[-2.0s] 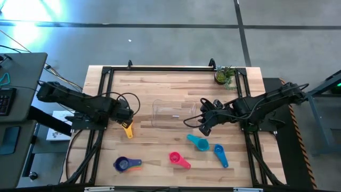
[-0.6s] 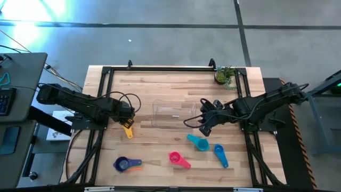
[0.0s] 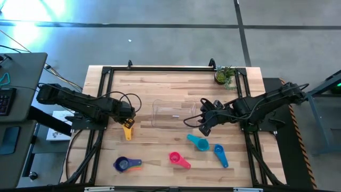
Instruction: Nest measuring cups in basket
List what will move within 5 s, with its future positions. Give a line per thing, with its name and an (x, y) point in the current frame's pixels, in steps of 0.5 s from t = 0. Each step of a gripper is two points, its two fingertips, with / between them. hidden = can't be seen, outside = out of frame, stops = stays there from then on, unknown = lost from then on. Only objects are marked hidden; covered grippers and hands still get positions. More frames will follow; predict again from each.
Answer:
yellow measuring cup: (128, 128) (134, 128) (138, 130) (139, 136) (138, 140) (138, 144) (139, 144) (141, 144) (145, 141) (149, 142) (151, 140)
robot's left gripper: (124, 120)/(124, 120) (130, 119)/(131, 119) (135, 123)/(135, 123) (136, 129)/(136, 129) (136, 132)/(136, 132) (135, 137)/(135, 137) (132, 135)/(132, 135) (137, 134)/(137, 134) (140, 132)/(140, 133) (145, 133)/(145, 133) (149, 131)/(149, 131)
robot's right gripper: (198, 121)/(201, 117) (198, 122)/(201, 118) (190, 123)/(194, 118) (179, 121)/(181, 115) (177, 116)/(179, 111) (169, 118)/(171, 112) (160, 124)/(163, 118) (157, 129)/(161, 124) (154, 134)/(158, 129) stops

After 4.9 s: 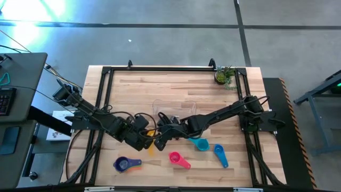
yellow measuring cup: (151, 140) (152, 140) (153, 140) (153, 142) (155, 144) (156, 145) stops
robot's left gripper: (148, 131)/(148, 131) (150, 131)/(151, 132) (151, 130)/(151, 131) (151, 131)/(151, 131) (150, 132)/(152, 136) (150, 132)/(152, 136) (145, 139)/(146, 143) (126, 160)/(127, 163) (112, 164)/(114, 167) (107, 168)/(109, 171) (110, 165)/(112, 168)

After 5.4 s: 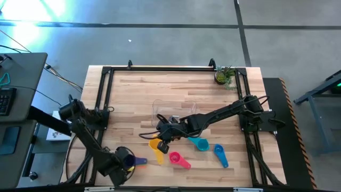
yellow measuring cup: (156, 147) (157, 146) (157, 145) (154, 148) (151, 149) (149, 150) (148, 152) (146, 155) stops
purple measuring cup: (132, 161) (141, 158) (144, 157) stops
orange measuring cup: (133, 164) (141, 161) (144, 160) stops
robot's left gripper: (116, 161)/(119, 164) (125, 156)/(128, 159) (129, 153)/(132, 157) (127, 155)/(129, 159) (124, 149)/(125, 153) (121, 142)/(122, 146) (121, 142)/(122, 145) (120, 140)/(121, 144) stops
robot's right gripper: (157, 137)/(157, 137) (157, 136)/(157, 136) (158, 136)/(158, 136) (155, 138)/(155, 138) (147, 138)/(147, 138) (143, 139)/(143, 139) (141, 138)/(141, 138) (140, 145)/(140, 145) (140, 151)/(140, 151) stops

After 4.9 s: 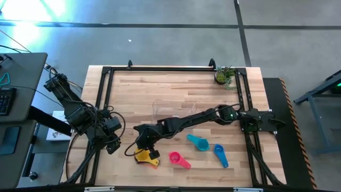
robot's left gripper: (119, 139)/(121, 142) (119, 139)/(121, 142) (119, 139)/(121, 142) (119, 139)/(121, 142) (119, 138)/(121, 142) (120, 138)/(121, 142) (120, 138)/(122, 142) (120, 141)/(122, 145) (120, 145)/(122, 149) (122, 149)/(124, 153) (121, 150)/(123, 154)
robot's right gripper: (139, 150)/(139, 150) (139, 150)/(139, 149) (139, 149)/(138, 148) (139, 150)/(138, 148) (144, 153)/(143, 151) (143, 153)/(142, 150) (143, 151)/(143, 149) (156, 147)/(155, 144) (174, 136)/(173, 134) (187, 125)/(188, 122) (208, 116)/(210, 114)

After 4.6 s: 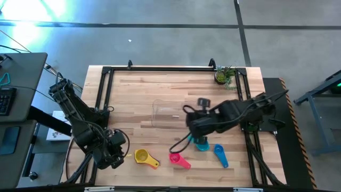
teal measuring cup: (199, 143) (199, 143) (199, 143) (199, 143) (199, 143) (199, 143) (199, 143) (200, 144) (199, 146) (195, 148) (188, 150)
robot's right gripper: (191, 122)/(191, 119) (211, 117)/(212, 114) (217, 126)/(219, 124) (210, 135)/(213, 133) (202, 145)/(205, 143) (208, 141)/(211, 139) (207, 144)/(210, 142) (208, 143)/(209, 143) (207, 144)/(207, 144) (204, 145)/(204, 145) (191, 140)/(191, 140)

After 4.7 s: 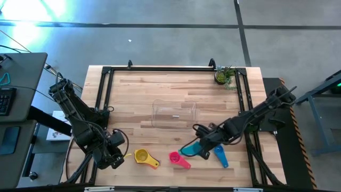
teal measuring cup: (192, 149) (185, 150) (178, 151) (174, 152) (173, 152) (174, 147) (174, 143) (170, 139) (169, 137) (167, 135) (167, 133)
robot's left gripper: (120, 151)/(122, 155) (120, 151)/(122, 154) (120, 151)/(122, 154) (121, 150)/(124, 153) (137, 147)/(139, 150) (153, 138)/(155, 140) (160, 132)/(162, 134) (159, 132)/(161, 134) (156, 134)/(158, 136) (156, 135)/(158, 138) (156, 137)/(158, 139)
robot's right gripper: (199, 144)/(199, 144) (185, 137)/(185, 137) (172, 135)/(172, 135) (176, 147)/(176, 147) (176, 145)/(176, 145) (177, 139)/(177, 139) (177, 135)/(177, 135) (174, 131)/(174, 131) (171, 131)/(171, 131) (172, 128)/(172, 127) (170, 125)/(170, 125)

